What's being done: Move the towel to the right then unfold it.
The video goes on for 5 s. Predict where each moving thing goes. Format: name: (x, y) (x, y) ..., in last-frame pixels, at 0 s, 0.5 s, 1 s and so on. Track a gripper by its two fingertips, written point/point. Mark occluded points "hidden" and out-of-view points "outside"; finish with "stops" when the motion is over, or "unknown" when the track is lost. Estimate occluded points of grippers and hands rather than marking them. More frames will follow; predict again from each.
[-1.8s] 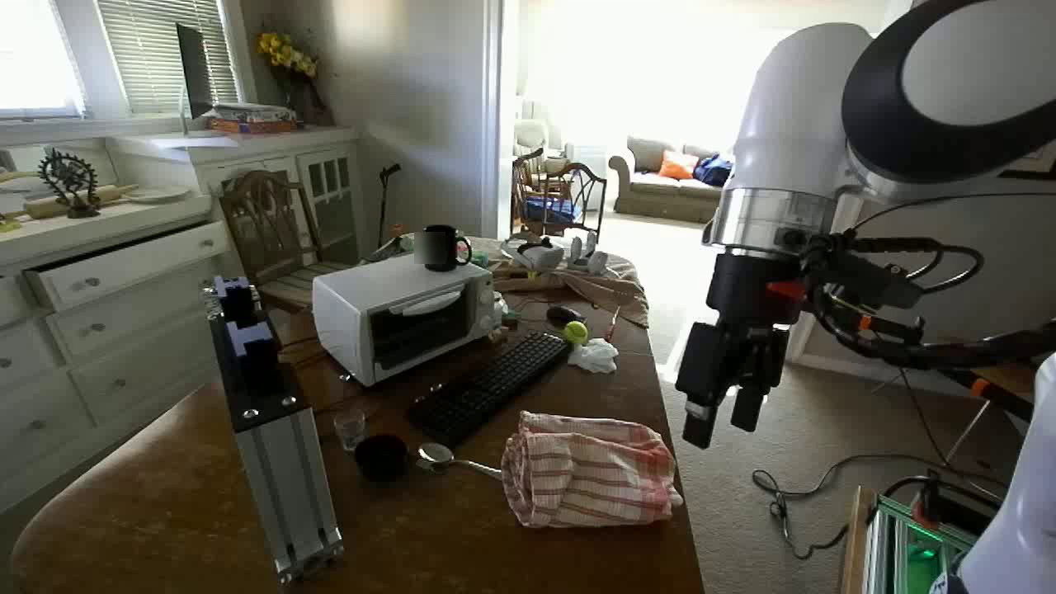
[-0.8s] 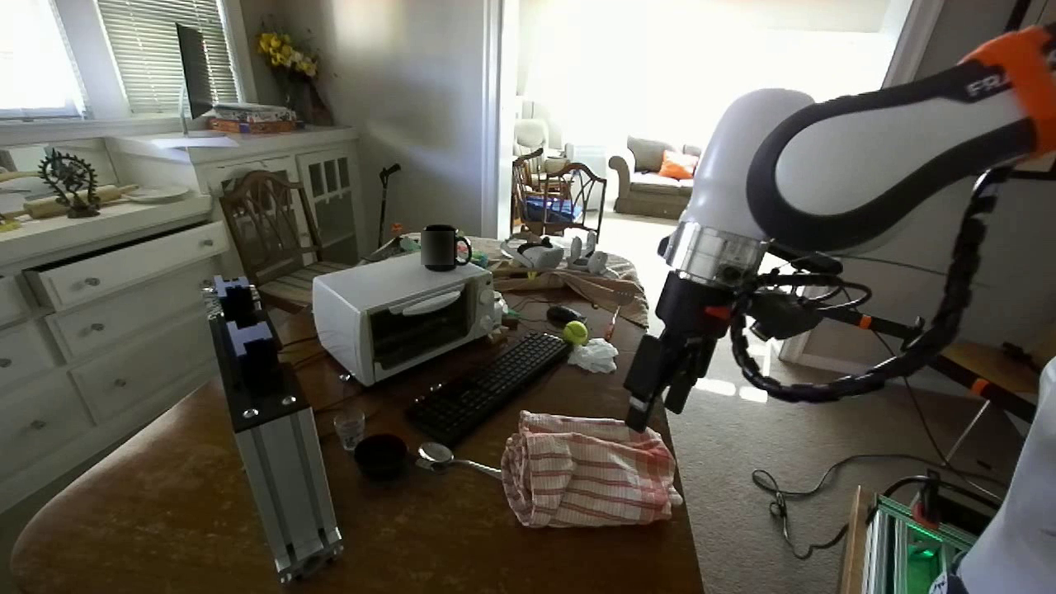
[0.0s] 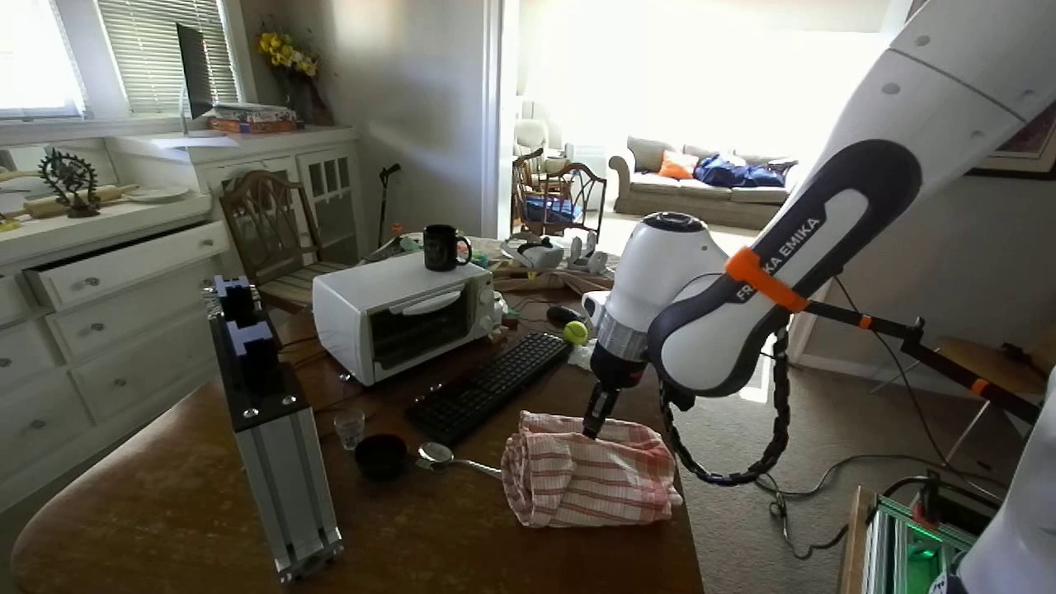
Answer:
red and white striped towel: (587, 472) (587, 472) (587, 472) (587, 472) (584, 465) (580, 457) (585, 435) (592, 409) (599, 385) (599, 374) (599, 373)
gripper: (594, 425)/(589, 437) (589, 427)/(589, 427) (591, 433)/(590, 433) (586, 456)/(586, 456) (577, 478)/(577, 478) (567, 472)/(567, 472) (566, 447)/(566, 448) (581, 419)/(581, 419) (588, 395)/(588, 395) (587, 380)/(586, 383) (597, 352)/(591, 369)

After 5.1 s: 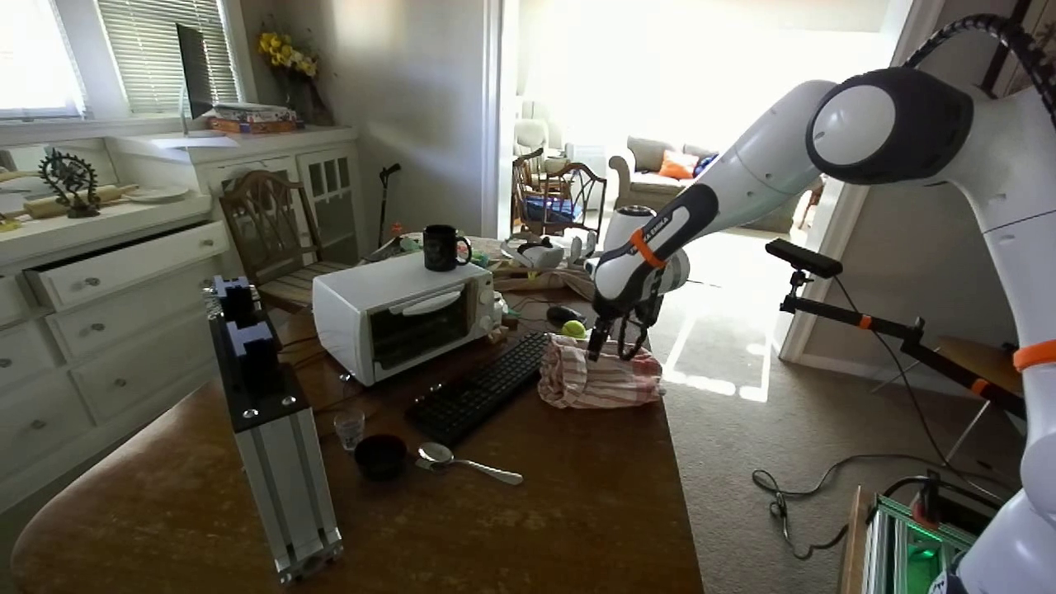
gripper: (602, 341)/(594, 359) (608, 325)/(601, 342) (605, 327)/(602, 345) (603, 328)/(605, 346) (596, 338)/(597, 351) (592, 341)/(593, 351) (591, 345)/(593, 353) (590, 350)/(590, 350) (590, 337)/(590, 337) stops

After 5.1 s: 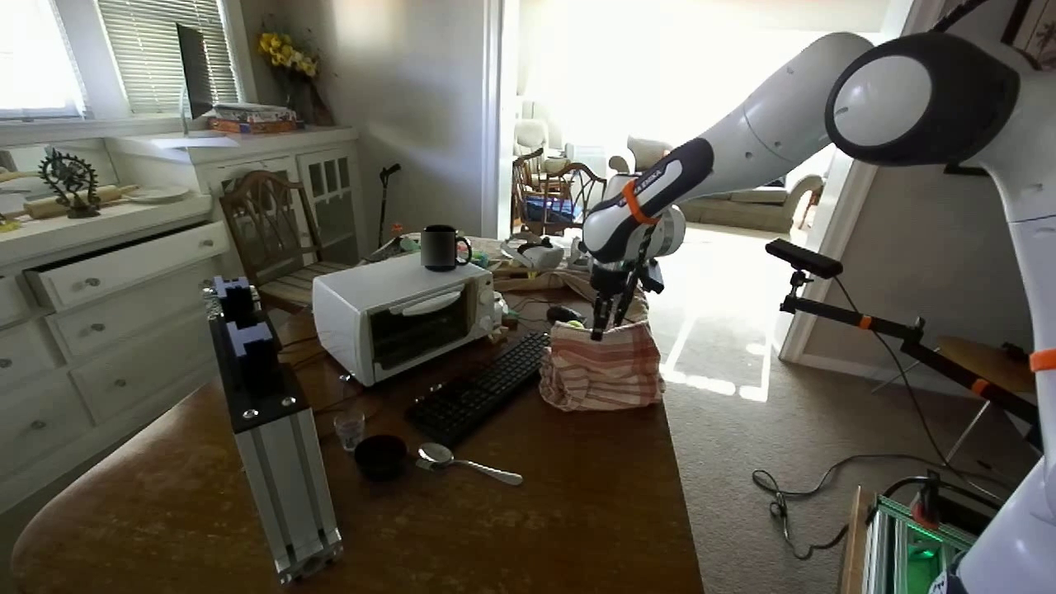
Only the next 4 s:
red and white striped towel: (601, 366) (611, 382) (610, 394) (608, 407) (606, 418) (608, 424) (611, 430) stops
gripper: (597, 339)/(597, 339) (611, 379)/(611, 380) (616, 391)/(616, 392) (610, 400)/(610, 401) (612, 445)/(612, 446) (607, 473)/(608, 476) (600, 429)/(604, 451) (617, 342)/(621, 371) (625, 294)/(629, 321)

